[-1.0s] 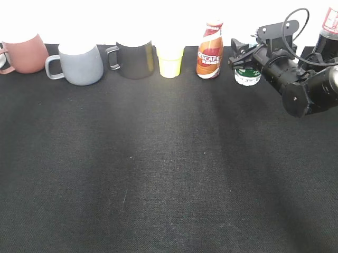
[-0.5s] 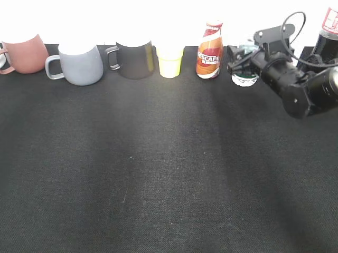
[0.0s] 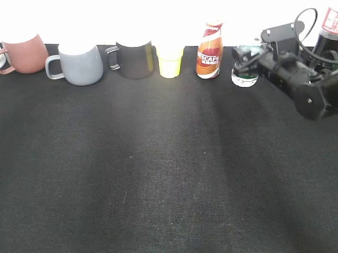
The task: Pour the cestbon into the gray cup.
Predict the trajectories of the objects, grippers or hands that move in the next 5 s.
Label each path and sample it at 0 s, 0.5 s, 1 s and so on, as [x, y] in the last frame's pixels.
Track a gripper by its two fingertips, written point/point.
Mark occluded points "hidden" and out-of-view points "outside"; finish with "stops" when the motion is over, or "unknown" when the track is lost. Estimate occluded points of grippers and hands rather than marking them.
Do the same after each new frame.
robot's right gripper: [241, 52]/[265, 46] [250, 66]/[276, 59] outside outside outside outside outside outside outside outside outside

